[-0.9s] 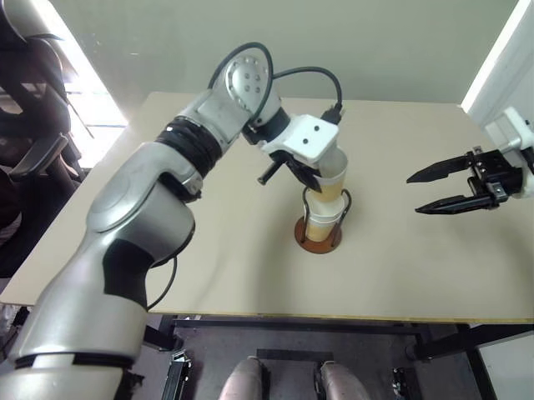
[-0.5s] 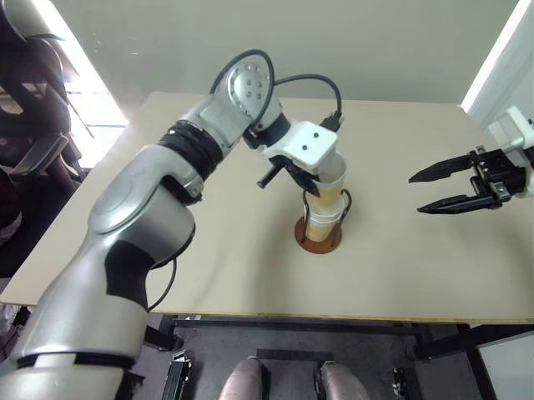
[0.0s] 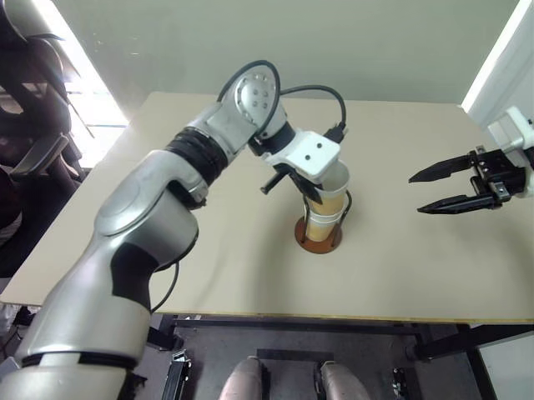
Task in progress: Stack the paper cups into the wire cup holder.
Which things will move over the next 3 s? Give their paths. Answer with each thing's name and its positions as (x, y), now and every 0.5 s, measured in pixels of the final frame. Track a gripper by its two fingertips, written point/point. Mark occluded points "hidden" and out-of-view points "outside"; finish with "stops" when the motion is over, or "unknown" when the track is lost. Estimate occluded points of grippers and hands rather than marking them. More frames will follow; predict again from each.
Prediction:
white and yellow paper cup: (329, 189) (325, 207) (321, 203) stops
left gripper: (322, 204)/(337, 183) (315, 220)/(343, 192) (319, 108)/(308, 66) (271, 128)/(245, 108) (242, 154)/(213, 142) (252, 150)/(223, 137) (266, 161)/(240, 145)
right gripper: (416, 210)/(408, 181) (416, 212)/(407, 183) (410, 170)/(415, 148) (393, 159)/(409, 146) (375, 174)/(391, 165) (387, 162)/(405, 154) (383, 164)/(401, 158)

